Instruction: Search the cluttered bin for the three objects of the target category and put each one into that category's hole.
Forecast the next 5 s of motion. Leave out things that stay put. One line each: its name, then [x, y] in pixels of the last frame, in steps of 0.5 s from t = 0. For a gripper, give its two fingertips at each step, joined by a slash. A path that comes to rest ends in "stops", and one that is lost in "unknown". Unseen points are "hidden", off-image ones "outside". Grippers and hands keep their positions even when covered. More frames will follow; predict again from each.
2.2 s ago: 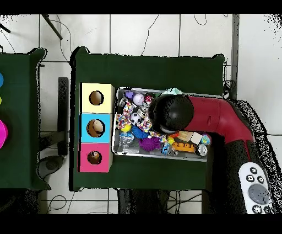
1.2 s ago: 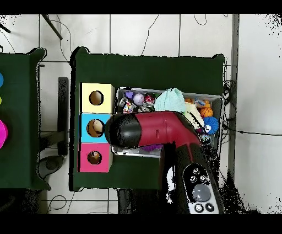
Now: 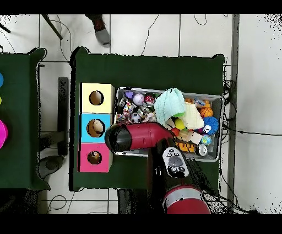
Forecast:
gripper: [121, 127]/[130, 126] [121, 126]/[130, 125] [125, 120]/[133, 120] [129, 118]/[132, 118] [124, 127]/[128, 127] [122, 145]/[126, 145] [127, 143]/[132, 144] [136, 137]/[141, 138] [153, 124]/[157, 125] [153, 123]/[160, 123] [149, 121]/[157, 122]

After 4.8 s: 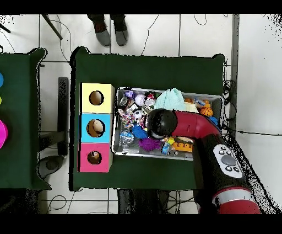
gripper: [150, 122]/[159, 123] [148, 121]/[157, 121] [142, 121]/[150, 121] [128, 120]/[137, 119] [126, 123]/[134, 122] [126, 124]/[133, 124] [132, 124]/[132, 124] [132, 132]/[132, 132] [131, 139]/[131, 139] [134, 138]/[134, 138] [135, 137]/[135, 137]

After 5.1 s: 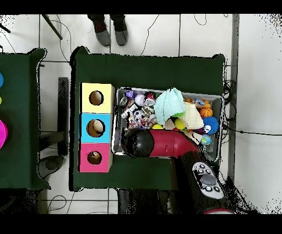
gripper: [135, 136]/[135, 136] [134, 129]/[134, 129] [129, 129]/[134, 129] [125, 128]/[133, 128] [123, 127]/[131, 127] [123, 125]/[131, 125] [128, 122]/[136, 121] [137, 123]/[146, 123] [138, 124]/[147, 124] [139, 120]/[147, 120] [138, 112]/[147, 112]

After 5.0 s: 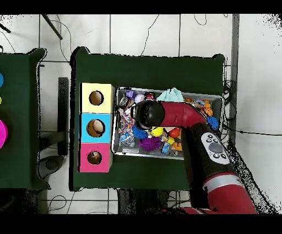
light blue cloth: [170, 105] [170, 105] [171, 106] [173, 105] [172, 104] [170, 104] [166, 106] [162, 110] [160, 111] [159, 112] [158, 113]
multicoloured patterned cloth: [134, 125] [134, 125] [134, 125] [134, 125] [134, 125] [134, 126] [132, 129] [132, 132] stops
small soccer ball: [138, 116] [138, 116] [138, 116] [138, 116] [138, 116] [135, 118] [131, 123] stops
blue spiky ball: [140, 132] [140, 132] [140, 132] [140, 132] [140, 132] [139, 132] [136, 135] stops
gripper: [138, 112]/[147, 112] [143, 101]/[151, 101] [148, 104]/[157, 104] [158, 109]/[166, 109] [157, 109]/[165, 109] [151, 108]/[159, 107] [146, 110]/[153, 109] [146, 114]/[146, 114] [144, 114]/[144, 114] [145, 119]/[145, 119] [147, 122]/[147, 122]

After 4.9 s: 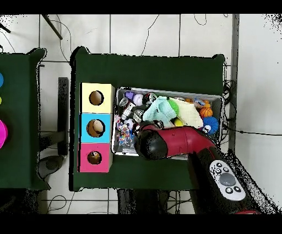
light blue cloth: [159, 113] [158, 113] [158, 114] [159, 115] [161, 115] [162, 116] [160, 114] [158, 114] [153, 115] [147, 118] [146, 119]
gripper: [147, 122]/[147, 122] [149, 121]/[149, 121] [149, 126]/[149, 126] [160, 128]/[160, 128] [170, 126]/[170, 126] [174, 120]/[174, 120] [173, 117]/[173, 117] [166, 120]/[166, 120] [141, 123]/[141, 123] [128, 127]/[128, 127] [130, 135]/[133, 134]

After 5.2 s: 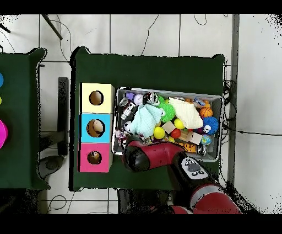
gripper: [129, 136]/[137, 134] [128, 135]/[137, 133] [126, 140]/[135, 139] [134, 132]/[144, 132] [151, 107]/[161, 107] [155, 84]/[165, 83] [152, 68]/[161, 65] [156, 64]/[165, 60] [174, 59]/[183, 56] [189, 54]/[199, 52] [184, 58]/[194, 53]

